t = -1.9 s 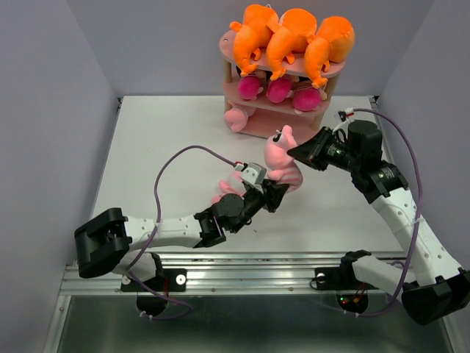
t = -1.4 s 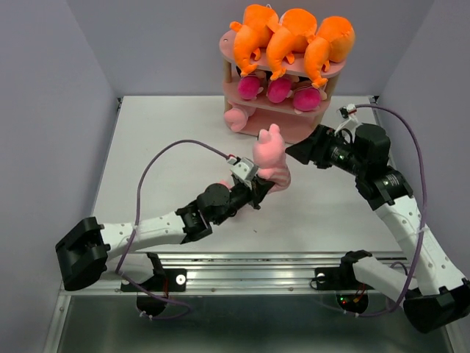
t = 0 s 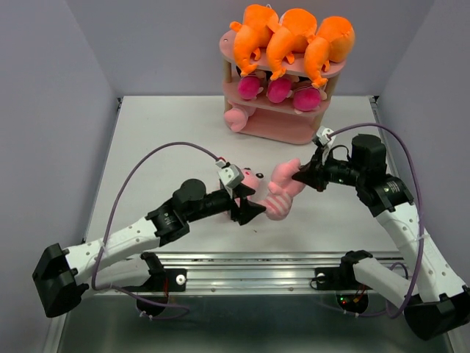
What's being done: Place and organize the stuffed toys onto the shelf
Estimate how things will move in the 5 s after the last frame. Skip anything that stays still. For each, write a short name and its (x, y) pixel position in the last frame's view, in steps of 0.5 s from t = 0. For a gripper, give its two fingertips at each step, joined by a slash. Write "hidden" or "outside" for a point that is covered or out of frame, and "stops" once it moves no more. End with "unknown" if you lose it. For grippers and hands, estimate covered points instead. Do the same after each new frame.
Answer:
pink striped plush toy: (283, 189) (282, 183) (282, 179) (283, 177) (274, 160) (267, 146) (265, 139) (265, 134) (266, 129) (265, 124) (264, 119)
robot's left gripper: (255, 190)/(265, 206) (247, 183)/(262, 197) (257, 186)/(273, 199) (268, 192)/(268, 192) (255, 170)/(255, 170) (250, 164)/(250, 164) (250, 152)/(250, 152) (254, 145)/(254, 145) (257, 137)/(257, 137) (257, 130)/(257, 130) (258, 122)/(258, 122)
robot's right gripper: (292, 175)/(292, 174) (293, 166)/(294, 166) (293, 167)/(293, 167) (293, 167)/(293, 166) (286, 173)/(303, 160) (292, 177)/(312, 163) (292, 188)/(310, 173) stops

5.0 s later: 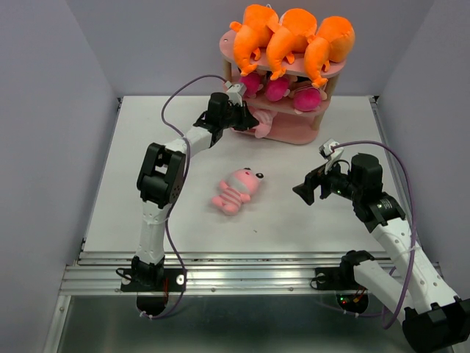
pink striped plush toy: (237, 190) (237, 190) (237, 190) (237, 190) (237, 190) (237, 190) (237, 190) (237, 190) (240, 191) (248, 197) (259, 205)
robot's left gripper: (258, 122)/(258, 122) (257, 122)/(257, 122) (257, 119)/(257, 119) (254, 120)/(260, 120) (252, 124)/(260, 124) (249, 125)/(259, 126) (237, 135)/(248, 137) (208, 172)/(220, 174) (214, 202)/(226, 200) (223, 199)/(223, 199) (248, 216)/(248, 216)
robot's right gripper: (293, 187)/(310, 172) (293, 187)/(310, 172) (293, 187)/(310, 172) (293, 187)/(311, 171) (293, 187)/(311, 171) (294, 187)/(312, 171) (293, 191)/(310, 172) (289, 217)/(294, 191) (289, 219)/(293, 194) (289, 219)/(292, 194) (296, 235)/(292, 207)

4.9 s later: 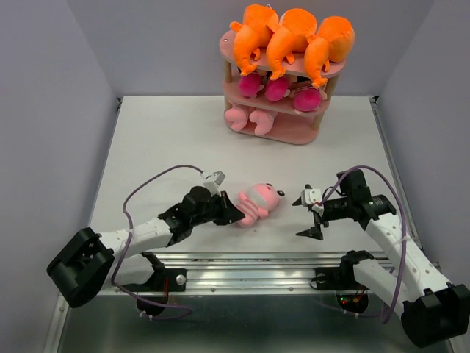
pink striped plush toy: (257, 204) (263, 210) (268, 216) (271, 220) (269, 223) (272, 213) (273, 206) (272, 206) (271, 207) stops
robot's left gripper: (244, 214)/(244, 214) (260, 226)/(260, 226) (259, 224)/(259, 224) (262, 222)/(262, 222) (255, 219)/(258, 219) (235, 202)/(248, 208) (246, 207)/(257, 227) (251, 210)/(256, 232) (255, 213)/(255, 214) (260, 215)/(260, 215) (254, 212)/(259, 227)
robot's right gripper: (294, 233)/(292, 205) (298, 236)/(293, 208) (297, 232)/(295, 205) (288, 229)/(287, 212) (287, 215)/(287, 215) (291, 208)/(291, 208) (294, 200)/(294, 200) (291, 205)/(291, 205) (289, 210)/(289, 210) stops

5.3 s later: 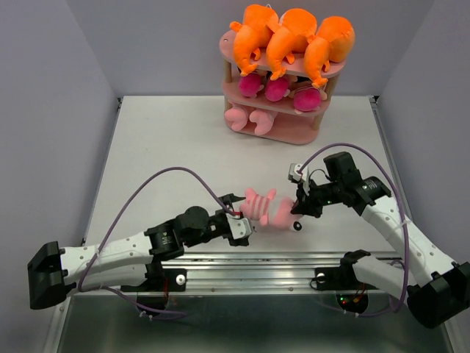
pink striped plush toy: (270, 210) (271, 213) (273, 214) (275, 212) (279, 210) (278, 213) (276, 204) (276, 209) (277, 205) (279, 199) (281, 194)
robot's left gripper: (246, 199)/(254, 226) (245, 202)/(246, 227) (252, 211)/(253, 216) (255, 218)/(256, 219) (259, 220)/(259, 221) (261, 223)/(261, 224) (261, 220)/(262, 221) (264, 223)/(264, 223) (248, 197)/(261, 208) (243, 206)/(261, 222) (250, 199)/(271, 215)
robot's right gripper: (290, 212)/(290, 212) (290, 215)/(290, 215) (289, 216)/(289, 216) (291, 226)/(293, 202) (295, 224)/(297, 194) (290, 219)/(293, 192) (286, 202)/(297, 179) (281, 208)/(282, 198) (284, 200)/(285, 199) (288, 186)/(289, 185) (288, 187)/(289, 186)

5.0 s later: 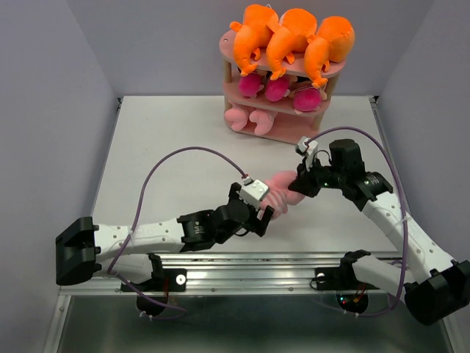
pink striped plush toy: (281, 194) (281, 197) (282, 200) (282, 200) (281, 198) (282, 186) (292, 164) (296, 141) (297, 132) (296, 129) (295, 128)
robot's left gripper: (250, 199)/(271, 215) (260, 198)/(281, 212) (273, 206)/(277, 209) (275, 207)/(278, 210) (275, 206)/(278, 209) (269, 196)/(272, 198) (285, 169)/(288, 170) (292, 139)/(295, 140) (292, 137)/(295, 138) (293, 130)/(296, 130) (291, 128)/(294, 128)
robot's right gripper: (288, 187)/(289, 186) (288, 190)/(288, 189) (288, 191)/(288, 190) (288, 191)/(289, 190) (288, 193)/(293, 185) (290, 176)/(310, 161) (314, 156)/(342, 150) (321, 153)/(349, 151) stops

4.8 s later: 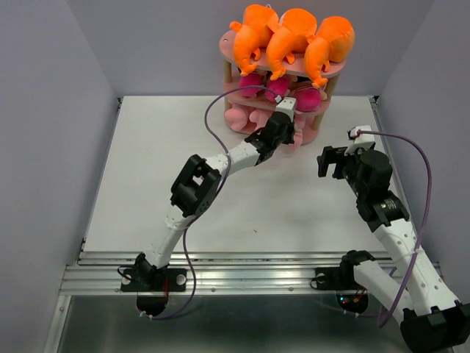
robot's left gripper: (291, 130)/(294, 131) (291, 126)/(294, 127) (286, 122)/(297, 124) (280, 125)/(297, 128) (282, 118)/(299, 121) (270, 142)/(286, 144) (271, 148)/(287, 149) (272, 144)/(287, 142) (274, 143)/(284, 142) (281, 141)/(281, 141) (281, 141)/(281, 141)

